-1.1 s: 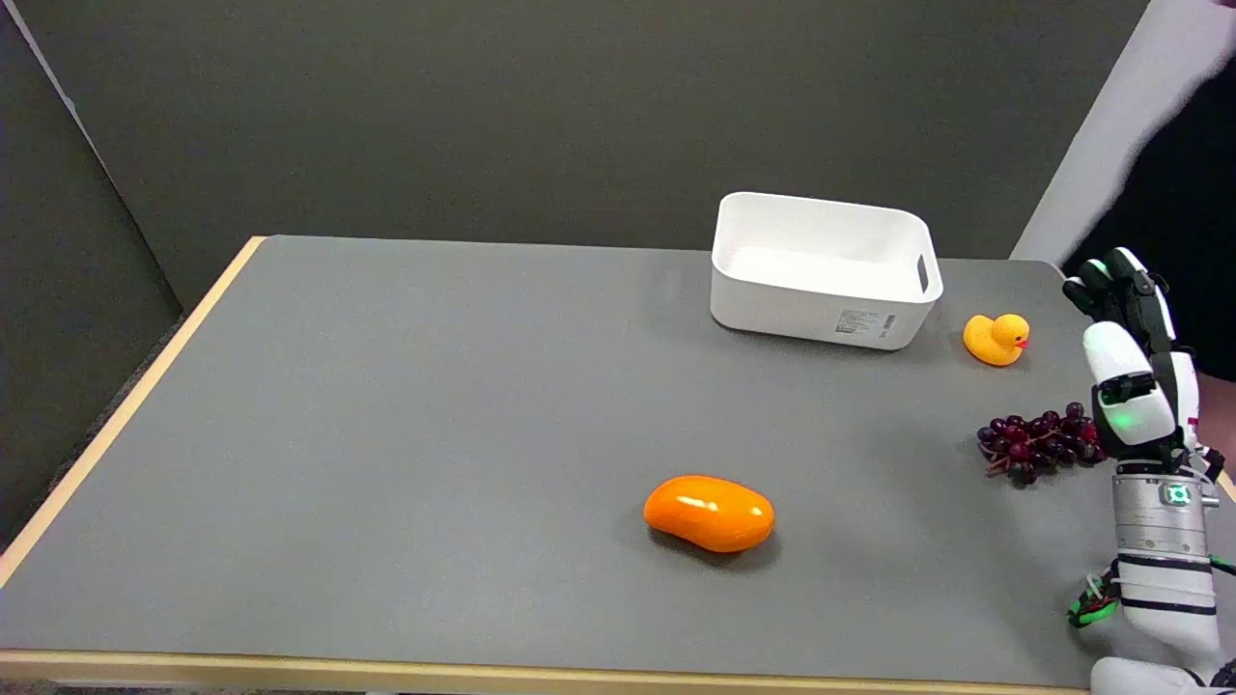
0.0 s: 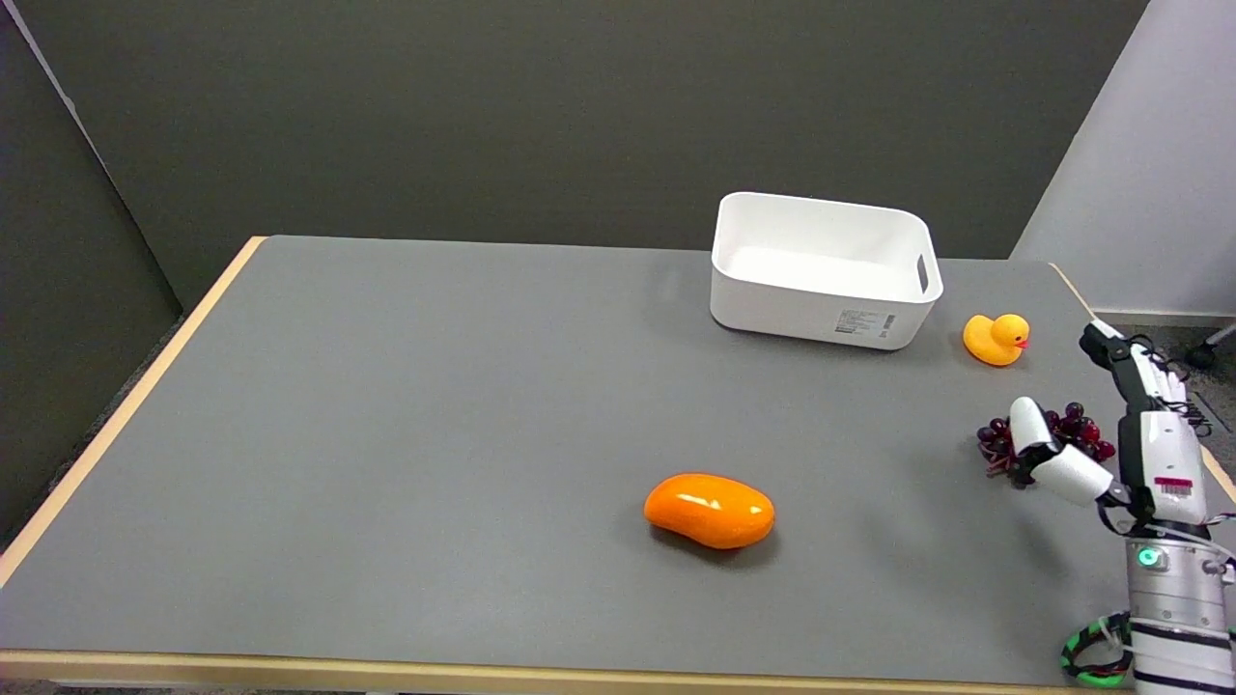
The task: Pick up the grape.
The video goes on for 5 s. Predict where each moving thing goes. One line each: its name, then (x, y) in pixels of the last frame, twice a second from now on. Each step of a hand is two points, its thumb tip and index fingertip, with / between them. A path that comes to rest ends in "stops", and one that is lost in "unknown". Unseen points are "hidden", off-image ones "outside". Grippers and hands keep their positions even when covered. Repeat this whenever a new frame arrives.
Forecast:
white five-fingered robot hand: (1022, 404)/(1087, 334) (952, 373)/(1054, 295) (950, 369)/(1072, 320) (963, 403)/(1083, 380) (949, 397)/(1059, 383) (951, 388)/(1061, 369) (959, 381)/(1071, 356) (968, 374)/(1081, 342) (973, 387)/(1085, 359) (977, 405)/(1087, 382) (990, 420)/(1060, 402)

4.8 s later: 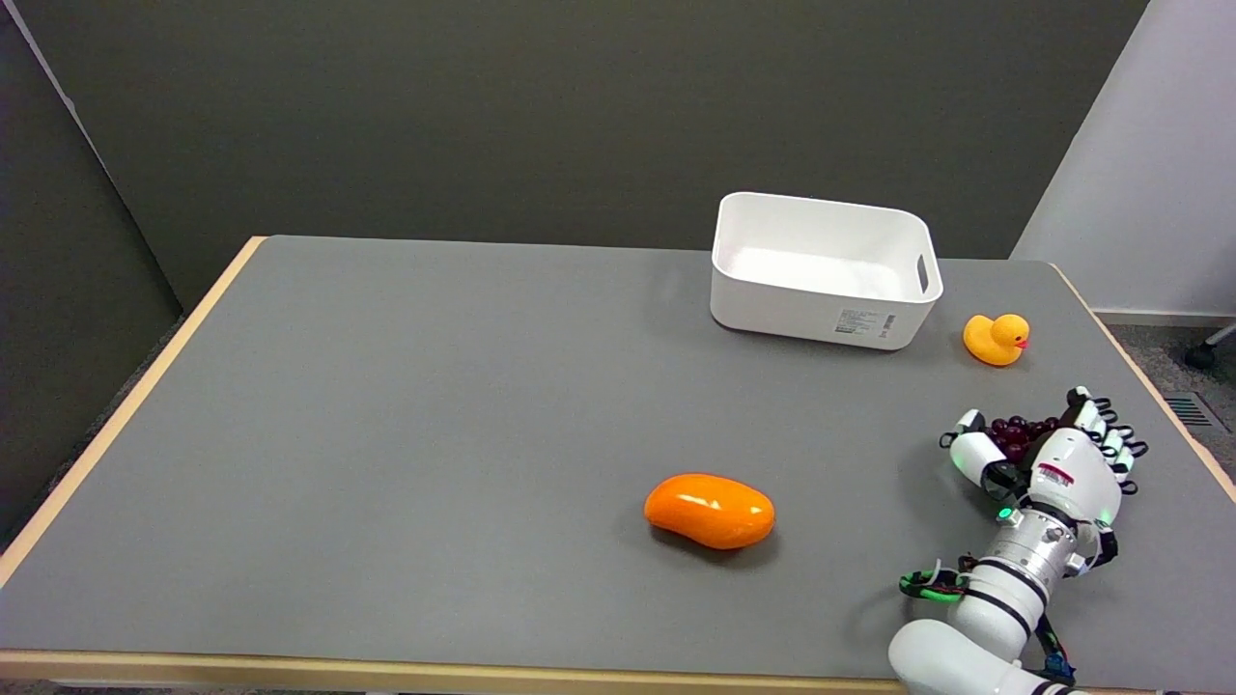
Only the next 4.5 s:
dark purple grape bunch: (1043, 442) hidden hidden (993, 456) (993, 456) hidden (993, 456) (993, 456) (991, 463) (986, 454)
white five-fingered robot hand: (975, 413)/(1078, 392) (1012, 430)/(1033, 417) (998, 398)/(1006, 382) (939, 282)/(944, 247) (921, 247)/(927, 218) (960, 338)/(971, 309) (935, 403)/(1055, 367) (938, 435)/(1082, 399) (951, 451)/(1046, 422) (951, 445)/(1011, 422)

